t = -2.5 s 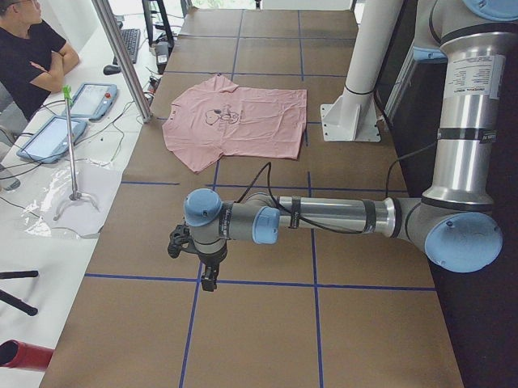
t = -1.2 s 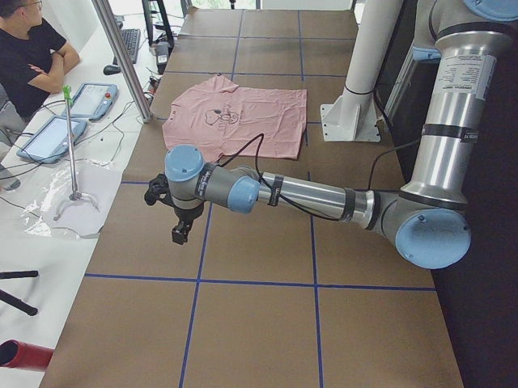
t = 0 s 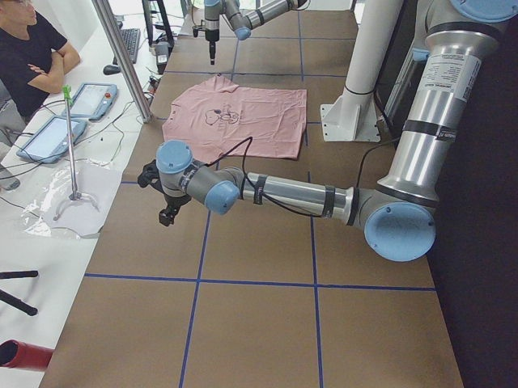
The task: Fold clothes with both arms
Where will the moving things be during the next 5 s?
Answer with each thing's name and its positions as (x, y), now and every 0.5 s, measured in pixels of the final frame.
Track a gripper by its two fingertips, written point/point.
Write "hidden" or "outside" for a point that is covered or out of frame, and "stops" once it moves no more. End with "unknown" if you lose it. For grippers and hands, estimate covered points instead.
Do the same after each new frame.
robot's left gripper: (172, 221)/(188, 200) (171, 216)/(186, 195) (171, 214)/(186, 192) (171, 213)/(186, 191) (171, 213)/(186, 191) (170, 212)/(185, 190) (170, 213)/(185, 191) (170, 213)/(185, 192) (170, 212)/(185, 191) (173, 187)/(182, 167) (194, 172)/(197, 155)
robot's right gripper: (214, 66)/(214, 60) (216, 77)/(217, 70) (219, 78)/(219, 71) (220, 79)/(220, 72) (219, 77)/(219, 76) (217, 76)/(217, 75) (216, 83)/(216, 83) (203, 94)/(203, 94) (205, 104)/(205, 100) (211, 95)/(213, 87) (222, 66)/(226, 57)

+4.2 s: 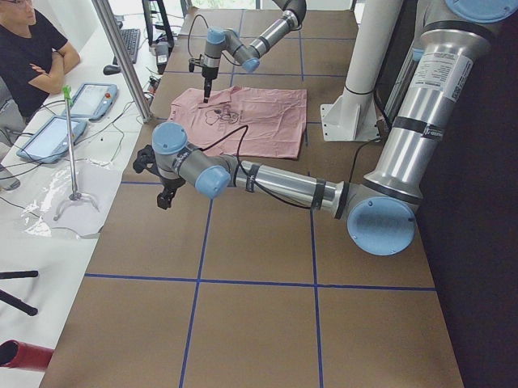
robot's left gripper: (169, 209)/(183, 187) (179, 179)/(187, 160) (195, 172)/(197, 155) (195, 176)/(197, 162) (194, 177)/(196, 164) (195, 171)/(196, 169) (201, 148)/(201, 148) (206, 125)/(206, 124) (208, 119)/(208, 118) (213, 115)/(212, 103) (231, 121)/(232, 105)
robot's right gripper: (206, 104)/(206, 98) (214, 87)/(218, 78) (224, 60)/(227, 51) (225, 52)/(228, 44) (225, 51)/(227, 43) (225, 52)/(227, 44) (226, 52)/(228, 44) (227, 52)/(230, 44) (229, 52)/(231, 44) (232, 51)/(234, 43) (254, 52)/(256, 45)

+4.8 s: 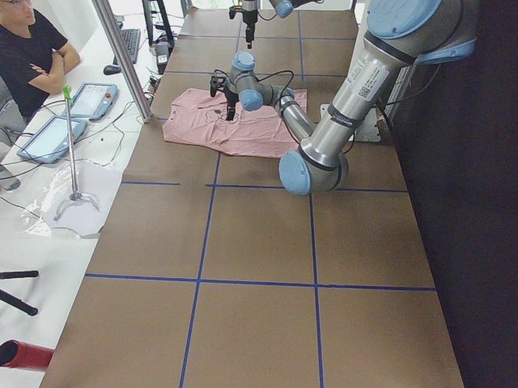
robot's left gripper: (224, 120)/(224, 104) (242, 125)/(244, 108) (244, 127)/(247, 110) (244, 127)/(247, 110) (245, 127)/(247, 110) (245, 126)/(247, 110) (245, 126)/(247, 109) (245, 126)/(248, 109) (252, 127)/(253, 110) (284, 141)/(279, 126) (293, 153)/(286, 140)
robot's right gripper: (246, 49)/(248, 42) (271, 67)/(274, 60) (290, 81)/(292, 74) (300, 89)/(302, 80) (303, 94)/(305, 85) (304, 95)/(305, 86) (304, 96)/(306, 87) (305, 94)/(305, 93) (304, 92)/(304, 92) (301, 90)/(301, 90) (301, 89)/(301, 89)

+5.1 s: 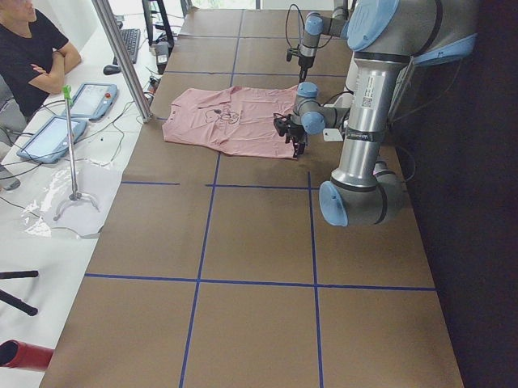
pink T-shirt: (235, 121) (235, 121) (235, 121) (236, 121) (237, 121) (239, 121) (248, 120) (256, 120) (249, 121) (242, 123) (238, 124)
robot's left gripper: (294, 156)/(287, 142) (298, 160)/(291, 148) (300, 163)/(293, 151) (299, 162)/(294, 153) (297, 156)/(297, 156) (302, 150)/(301, 149) (313, 144)/(312, 144) (329, 134)/(328, 133) (313, 128)/(313, 128) (272, 131)/(272, 130) (243, 138)/(243, 137)
robot's right gripper: (301, 89)/(301, 89) (301, 89)/(301, 89) (301, 89)/(301, 89) (300, 89)/(300, 89) (300, 89)/(300, 89) (303, 85)/(303, 85) (312, 76)/(312, 76) (322, 70)/(322, 70) (308, 70)/(308, 70) (271, 68)/(271, 68) (240, 66)/(240, 66)

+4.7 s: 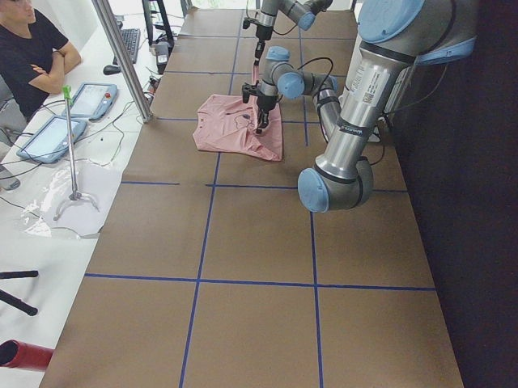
robot's left gripper: (258, 134)/(258, 133) (234, 138)/(234, 138) (215, 149)/(215, 148) (210, 157)/(210, 156) (210, 154)/(210, 154) (209, 154)/(209, 152) (210, 156)/(210, 144) (219, 135)/(219, 120) (230, 123)/(228, 107) stops
robot's right gripper: (256, 67)/(256, 67) (233, 68)/(233, 68) (216, 77)/(216, 76) (206, 77)/(206, 77) (208, 80)/(208, 80) (216, 85)/(218, 83) (224, 89)/(226, 84) (232, 84)/(236, 78) (249, 93)/(253, 85) (253, 96)/(257, 88) (256, 97)/(260, 89)

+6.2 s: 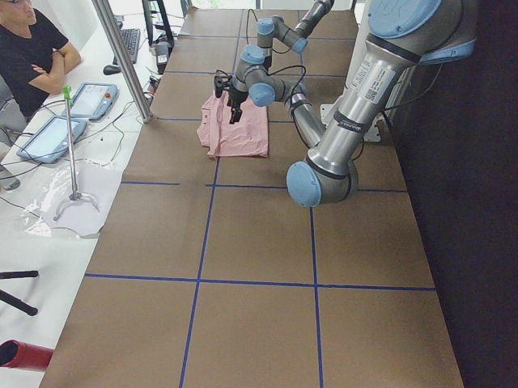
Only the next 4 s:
pink T-shirt: (235, 123) (251, 112) (260, 108) (264, 106) stops
robot's left gripper: (231, 124)/(229, 108) (232, 122)/(230, 105) (240, 120)/(238, 104) (264, 124)/(258, 109) (287, 137)/(277, 126) (287, 141)/(277, 131) (285, 142)/(276, 133) (282, 143)/(274, 133) (281, 144)/(273, 135)
robot's right gripper: (263, 91)/(263, 91) (280, 81)/(281, 81) (304, 80)/(304, 79) (303, 79)/(305, 73) (283, 72)/(287, 67) (277, 68)/(281, 64) stops

